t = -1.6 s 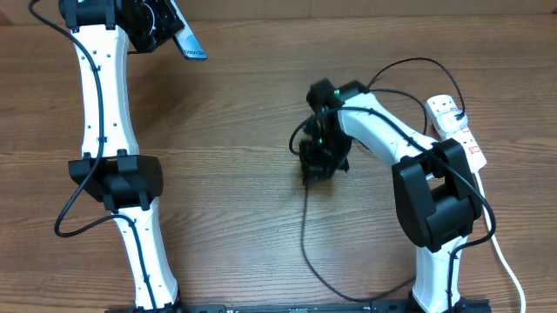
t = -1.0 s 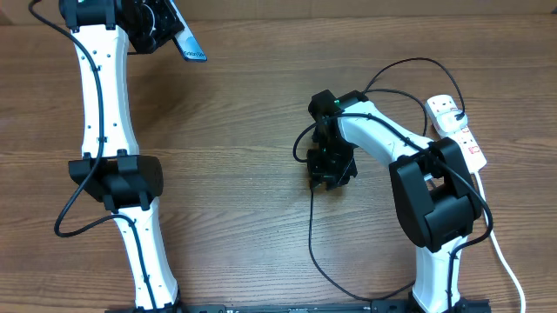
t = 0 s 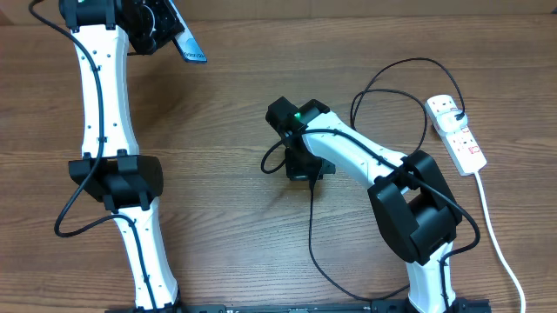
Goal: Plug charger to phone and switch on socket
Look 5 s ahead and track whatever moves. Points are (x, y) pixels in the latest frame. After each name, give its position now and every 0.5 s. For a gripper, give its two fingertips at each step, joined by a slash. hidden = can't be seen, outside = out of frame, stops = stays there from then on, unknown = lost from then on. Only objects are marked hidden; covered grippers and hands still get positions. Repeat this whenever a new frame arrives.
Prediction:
robot's right gripper: (312, 177)/(312, 177) (315, 178)/(315, 178) (318, 183)/(318, 183) (316, 182)/(316, 182) (316, 183)/(316, 183) (312, 171)/(319, 171) (303, 197)/(312, 196) (310, 194)/(315, 194) stops

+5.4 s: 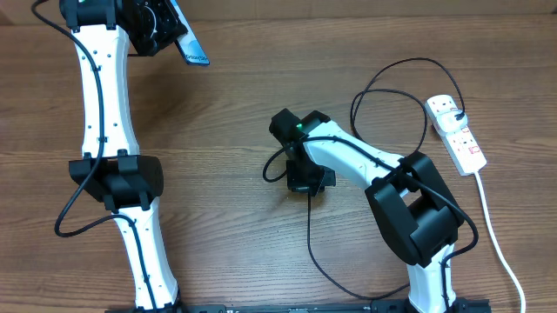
Galaxy smartphone with blue screen: (183, 30) (183, 30) (183, 30) (207, 14) (224, 7) (252, 12) (278, 18) (281, 21) (284, 24) stops
black charger cable connector: (310, 188) (310, 188) (310, 188) (289, 161) (272, 123) (268, 101) (272, 95) (277, 86) (281, 77) stops
robot's left gripper: (183, 33)/(183, 33) (183, 33)/(183, 33) (183, 33)/(183, 33) (206, 7)/(206, 7) outside outside (294, 10)/(294, 10) stops
robot's right gripper: (310, 191)/(312, 190) (310, 192)/(314, 192) (311, 192)/(311, 192) (297, 175)/(297, 175) (271, 128)/(271, 128) (266, 112)/(266, 112) (279, 110)/(279, 110) (289, 92)/(289, 92) (284, 87)/(284, 87) stops

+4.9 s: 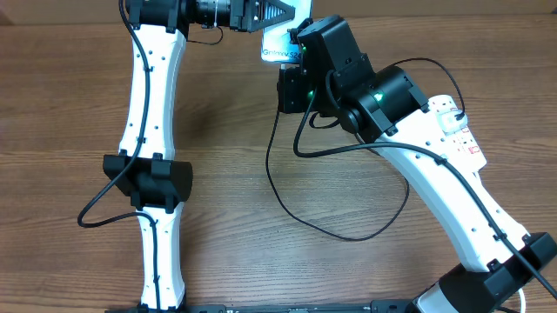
robot's right gripper: (282, 88)/(282, 88) (282, 88)/(282, 88) (282, 88)/(282, 88) (282, 88)/(282, 88) (281, 86)/(281, 86) (279, 85)/(279, 85) (281, 85)/(281, 85) (282, 84)/(282, 84) (280, 81)/(280, 81) (280, 80)/(280, 80) (275, 80)/(295, 78)

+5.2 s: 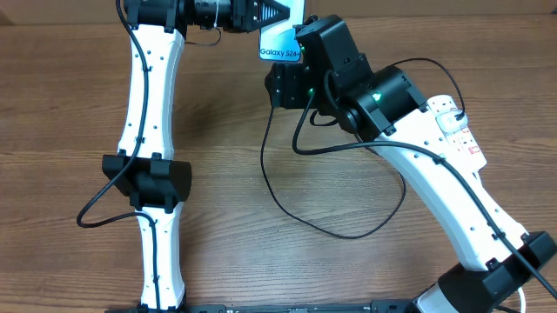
Galaxy smartphone with blue screen: (282, 23) (277, 71) (273, 102) (272, 112) (270, 115) (268, 118) stops
black charger cable connector: (278, 68) (272, 113) (270, 139) (269, 148) (268, 150) (266, 153) stops
robot's left gripper: (285, 13)/(285, 13) (281, 74)/(281, 74) (275, 104)/(275, 104) (274, 114)/(274, 114) (268, 119)/(270, 118) (262, 121)/(268, 118) (248, 122)/(272, 114) (196, 98)/(234, 90) (154, 60)/(202, 48) (122, 68)/(177, 52) (105, 106)/(164, 85)
robot's right gripper: (270, 83)/(305, 83) (308, 67)/(350, 81) (309, 66)/(351, 81) (310, 67)/(352, 82) (310, 68)/(352, 83) (311, 70)/(353, 85) (313, 78)/(356, 92) (371, 68)/(410, 92) (400, 68)/(440, 95) (453, 65)/(488, 99) (524, 77)/(553, 117)

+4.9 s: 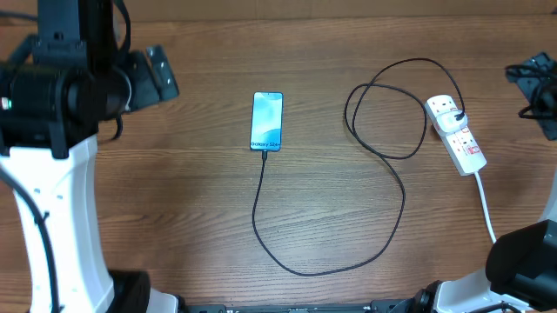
robot's left gripper: (107, 96)/(165, 76) (133, 116)/(186, 98) (150, 106)/(200, 91) stops
robot's right gripper: (519, 77)/(548, 117) (518, 86)/(551, 120) (505, 97)/(542, 126) (480, 115)/(518, 139) (485, 117)/(520, 142) (477, 126)/(512, 151) (468, 127)/(501, 151) (466, 128)/(499, 153) (465, 130)/(497, 155) (461, 134)/(493, 160) (475, 123)/(513, 155)

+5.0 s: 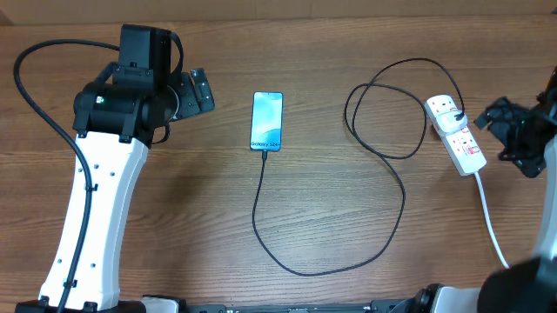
robot's right gripper: (478, 122)/(514, 154) (427, 146)/(477, 164) (423, 184)/(475, 200) (423, 168)/(474, 181) (410, 188)/(457, 191) (405, 179)/(452, 177) (398, 172)/(442, 168) (394, 176)/(437, 172) stops

